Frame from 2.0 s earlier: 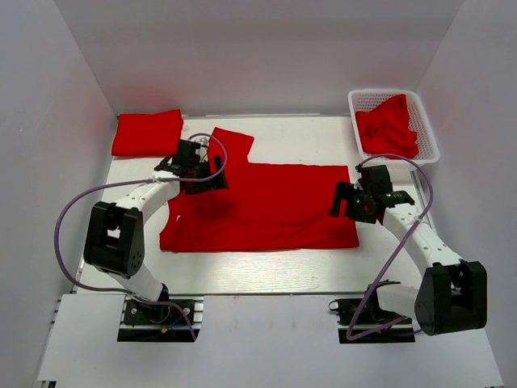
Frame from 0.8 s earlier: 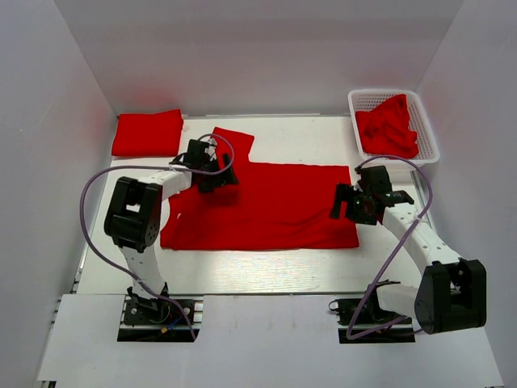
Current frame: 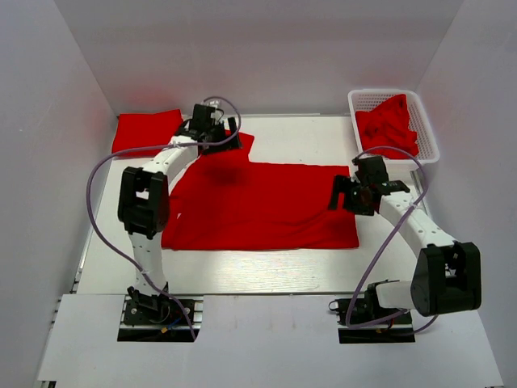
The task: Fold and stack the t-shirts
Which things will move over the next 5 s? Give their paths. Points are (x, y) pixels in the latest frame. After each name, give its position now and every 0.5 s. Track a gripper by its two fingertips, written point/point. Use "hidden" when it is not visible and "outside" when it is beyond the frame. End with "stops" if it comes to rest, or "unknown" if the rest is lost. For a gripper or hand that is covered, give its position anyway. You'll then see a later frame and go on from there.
red t-shirt: (257, 202) (257, 202) (257, 202) (257, 202) (257, 202) (257, 202) (257, 202) (257, 201) (256, 201) (258, 205) (260, 212)
robot's left gripper: (219, 151)/(240, 147) (205, 131)/(227, 130) (206, 129)/(226, 128) (215, 128)/(220, 128) (217, 130)/(217, 130) (218, 132)/(218, 132) (218, 132)/(218, 132) (219, 133)/(219, 133) (216, 129)/(216, 129) (208, 154)/(208, 154) (198, 178)/(198, 178)
robot's right gripper: (329, 208)/(353, 212) (324, 170)/(347, 174) (322, 173)/(345, 176) (322, 173)/(344, 177) (317, 159)/(339, 165) (325, 161)/(347, 169) (326, 164)/(347, 172) (340, 168)/(341, 169) (339, 171)/(339, 171) (338, 168)/(338, 168) (341, 176)/(341, 176)

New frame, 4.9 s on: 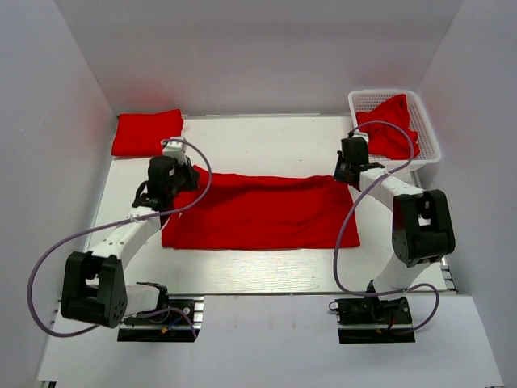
red t-shirt: (260, 212) (262, 215) (262, 217) (261, 217) (260, 217) (260, 216) (260, 206) (268, 190) (259, 194) stops
robot's left gripper: (198, 173)/(198, 173) (193, 196)/(193, 196) (195, 222)/(195, 222) (183, 239)/(204, 229) (181, 214)/(203, 204) (198, 212)/(218, 204) (201, 190)/(221, 182) (241, 134)/(256, 128) (266, 130)/(280, 126) (261, 121)/(277, 117) (214, 136)/(238, 135)
robot's right gripper: (341, 176)/(341, 176) (343, 175)/(343, 175) (343, 186)/(343, 186) (338, 197)/(361, 204) (335, 192)/(359, 197) (319, 204)/(342, 208) (322, 201)/(343, 206) (279, 253)/(294, 245) (248, 273)/(255, 257) (253, 262)/(261, 243) (270, 256)/(282, 235)

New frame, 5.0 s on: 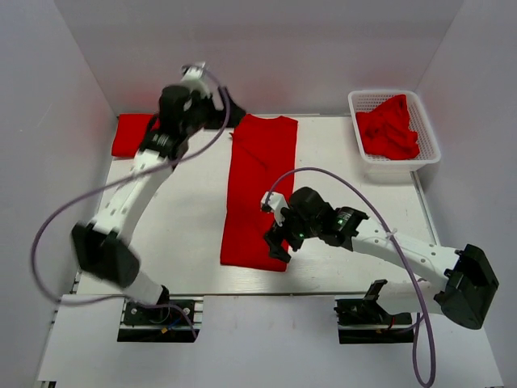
red t-shirt: (260, 193) (260, 193) (260, 193) (260, 193) (259, 194) (260, 184) (260, 172) (260, 167) stops
robot's left gripper: (221, 112)/(245, 112) (204, 252)/(226, 248) (209, 257)/(230, 256) (222, 259)/(229, 259) (226, 264)/(226, 264) (234, 233)/(234, 233) (233, 195)/(233, 195) (235, 175)/(235, 175) (235, 174)/(235, 174) (225, 156)/(244, 147) (208, 157)/(229, 149)
robot's right gripper: (268, 255)/(279, 233) (272, 268)/(288, 253) (269, 271)/(290, 264) (273, 269)/(286, 266) (281, 266)/(281, 266) (278, 242)/(278, 242) (283, 201)/(283, 201) (284, 180)/(284, 180) (285, 180)/(285, 180) (278, 159)/(293, 161) (284, 161)/(305, 165)

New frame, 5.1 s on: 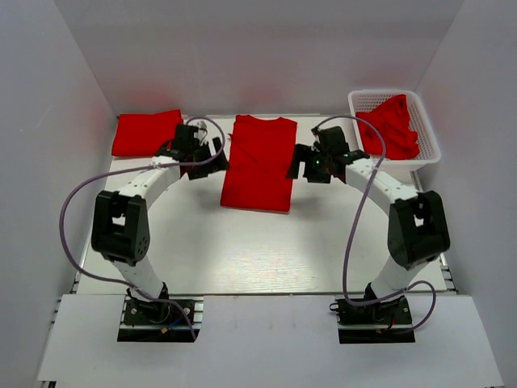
red t-shirt: (260, 165) (260, 165) (260, 165) (261, 170) (260, 195) (258, 196) (257, 192) (256, 188) (257, 186) stops
robot's left gripper: (208, 174)/(229, 168) (210, 203)/(231, 199) (219, 203)/(230, 201) (228, 210)/(228, 210) (227, 228)/(227, 228) (223, 208)/(223, 208) (220, 175)/(220, 175) (227, 161)/(227, 161) (230, 157)/(230, 157) (214, 141)/(236, 135) (221, 163)/(242, 162)
robot's right gripper: (286, 176)/(307, 180) (279, 205)/(298, 207) (272, 203)/(289, 206) (283, 213)/(283, 213) (294, 235)/(294, 235) (295, 214)/(295, 214) (292, 187)/(292, 187) (293, 175)/(293, 175) (292, 172)/(292, 172) (288, 140)/(306, 146) (291, 167)/(310, 170)

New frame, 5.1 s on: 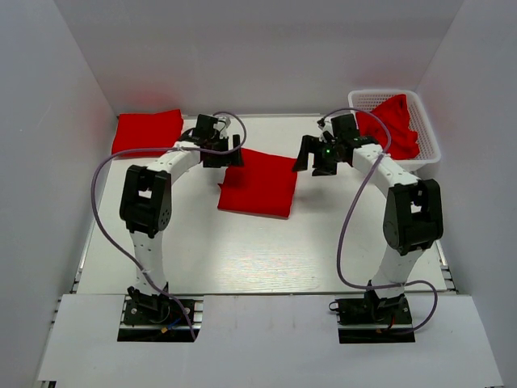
red t-shirt: (258, 183) (259, 183) (259, 181) (241, 167) (201, 142) (172, 130) (158, 121) (149, 117) (148, 127) (148, 132) (148, 132)
robot's left gripper: (221, 166)/(242, 165) (230, 174)/(248, 176) (244, 174)/(244, 174) (230, 152)/(230, 152) (198, 121)/(198, 121) (172, 112)/(172, 112) (155, 105)/(156, 105) (144, 98)/(144, 98) (126, 108)/(139, 111) (110, 105)/(133, 107) (140, 110)/(162, 109)
robot's right gripper: (293, 170)/(312, 173) (303, 178)/(324, 181) (316, 193)/(339, 196) (323, 195)/(346, 199) (322, 193)/(346, 197) (321, 187)/(344, 192) (320, 185)/(343, 191) (318, 180)/(340, 186) (316, 175)/(339, 182) (315, 175)/(338, 181) (320, 176)/(343, 182)

